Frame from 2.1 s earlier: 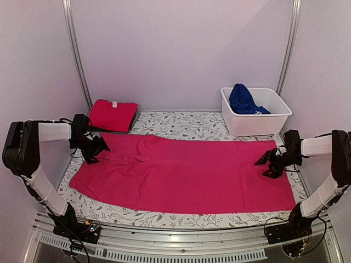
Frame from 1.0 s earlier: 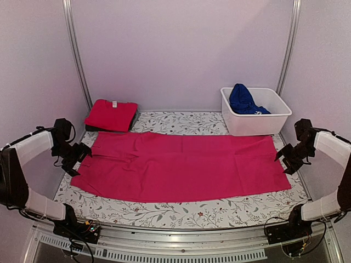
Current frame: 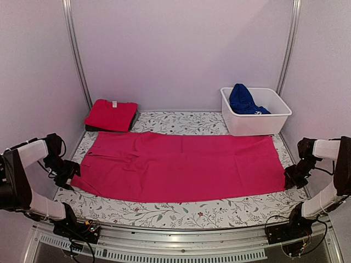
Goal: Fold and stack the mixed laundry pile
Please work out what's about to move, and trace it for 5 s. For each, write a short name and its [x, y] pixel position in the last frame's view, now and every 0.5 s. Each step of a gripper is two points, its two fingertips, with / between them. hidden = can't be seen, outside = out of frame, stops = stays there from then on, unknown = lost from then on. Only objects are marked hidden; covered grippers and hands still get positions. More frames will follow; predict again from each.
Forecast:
pink trousers: [179, 167] [179, 167] [179, 166] [178, 161] [178, 164] [180, 162] [177, 158] [175, 161] [179, 178] [179, 175] [179, 175]
robot's left gripper: [73, 190]/[80, 176] [73, 194]/[79, 181] [78, 183]/[79, 183] [69, 175]/[69, 175] [55, 166]/[56, 165] [69, 153]/[69, 153] [82, 152]/[82, 151] [87, 156]/[87, 155] [79, 168]/[80, 167] [82, 159]/[82, 158] [75, 140]/[87, 125]
robot's right gripper: [287, 188]/[288, 189] [287, 187]/[287, 187] [286, 182]/[286, 182] [294, 168]/[294, 168] [302, 159]/[302, 160] [281, 135]/[281, 136] [266, 134]/[266, 134] [268, 154]/[268, 154] [283, 166]/[283, 166] [283, 161]/[283, 161] [280, 133]/[288, 146]

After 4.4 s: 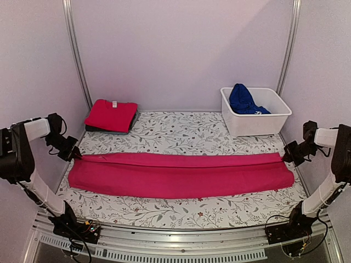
robot's left gripper: [80, 158]/[80, 157] [76, 146]/[88, 131] [77, 150]/[89, 139] [77, 160]/[85, 151] [72, 164]/[81, 153] [77, 162]/[82, 156] [78, 154]/[78, 154] [78, 144]/[78, 144] [84, 150]/[84, 150] [84, 149]/[84, 149] [81, 140]/[89, 134]
robot's right gripper: [284, 159]/[284, 159] [280, 140]/[288, 154] [219, 112]/[228, 115] [164, 148]/[171, 142] [161, 159]/[167, 153] [162, 163]/[164, 160] [164, 162]/[164, 162] [168, 149]/[168, 149] [169, 155]/[169, 155] [169, 152]/[169, 152] [183, 155]/[192, 149]

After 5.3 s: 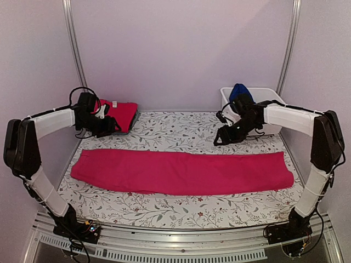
robot's left gripper: [111, 133]/[121, 130] [138, 152]/[148, 152] [137, 152]/[147, 152] [134, 137]/[144, 140] [132, 160]/[142, 162] [124, 161]/[134, 161] [129, 163]/[139, 167] [147, 179]/[153, 186] [153, 185]/[156, 193] [152, 180]/[155, 190] [152, 178]/[152, 178]
robot's right gripper: [215, 145]/[224, 143] [268, 149]/[276, 154] [268, 154]/[275, 159] [243, 132]/[249, 134] [176, 177]/[181, 172] [163, 194]/[169, 186] [168, 182]/[168, 182] [170, 174]/[170, 174] [171, 178]/[171, 178] [170, 172]/[170, 172] [171, 169]/[171, 169]

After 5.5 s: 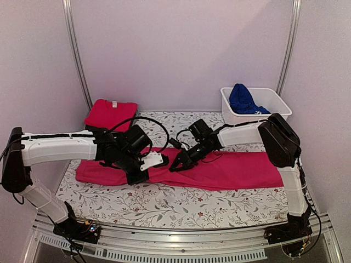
pink trousers: [183, 168] [184, 169] [182, 170] [181, 170] [173, 166] [170, 164] stops
robot's left gripper: [147, 178]/[147, 178] [140, 162]/[140, 162] [136, 159]/[144, 172] [138, 168]/[152, 181] [119, 163]/[135, 173] [125, 139]/[141, 146] [132, 137]/[148, 142] [134, 143]/[150, 147] [135, 151]/[150, 157] [164, 132]/[172, 138] [170, 145]/[171, 146]
robot's right gripper: [171, 170]/[174, 170] [191, 169]/[196, 169] [211, 168]/[217, 168] [245, 165]/[252, 169] [277, 153]/[283, 160] [271, 173]/[275, 181] [269, 184]/[273, 192] [275, 183]/[275, 183] [289, 169]/[290, 171] [272, 154]/[275, 160] [259, 159]/[262, 165]

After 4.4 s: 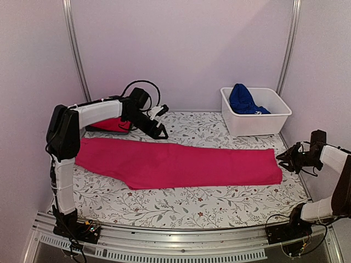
pink trousers: [170, 164] [170, 164] [170, 164] [176, 164] [181, 164] [181, 164] [185, 164] [210, 164] [194, 164] [205, 170] [214, 169]
robot's left gripper: [157, 132]/[167, 138] [170, 144]/[173, 146] [164, 138]/[170, 141] [130, 97]/[147, 98] [135, 136]/[149, 133] [136, 131]/[151, 129] [137, 131]/[151, 129] [134, 131]/[149, 130] [130, 136]/[146, 134] [114, 148]/[130, 142] [132, 155]/[142, 149]
robot's right gripper: [277, 157]/[280, 163] [261, 156]/[264, 162] [255, 169]/[260, 176] [270, 164]/[273, 173] [286, 143]/[295, 152] [281, 164]/[291, 171] [278, 164]/[278, 165] [300, 140]/[301, 141] [221, 141]/[221, 142] [213, 168]/[213, 168] [239, 159]/[239, 159]

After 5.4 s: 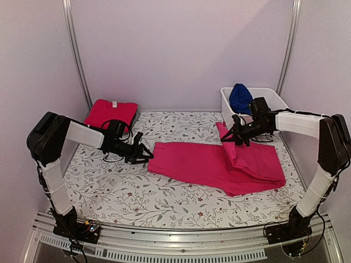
pink trousers: [220, 165] [214, 164] [212, 165] [211, 166] [210, 166] stops
robot's left gripper: [149, 160]/[153, 157] [154, 161]/[156, 159] [156, 161]/[157, 160] [156, 162]/[157, 161] [155, 162]/[157, 161] [127, 144]/[138, 134] [167, 137]/[180, 135] [161, 165]/[174, 163] [153, 160]/[167, 158] [137, 148]/[152, 145] [141, 158]/[155, 153]
robot's right gripper: [221, 141]/[222, 141] [186, 136]/[186, 137] [172, 141]/[172, 142] [165, 142]/[166, 142] [162, 147]/[163, 147] [158, 136]/[164, 146] [203, 137]/[209, 145] [227, 176]/[232, 184] [249, 152]/[253, 162] [255, 165]/[261, 173] [252, 167]/[256, 172]

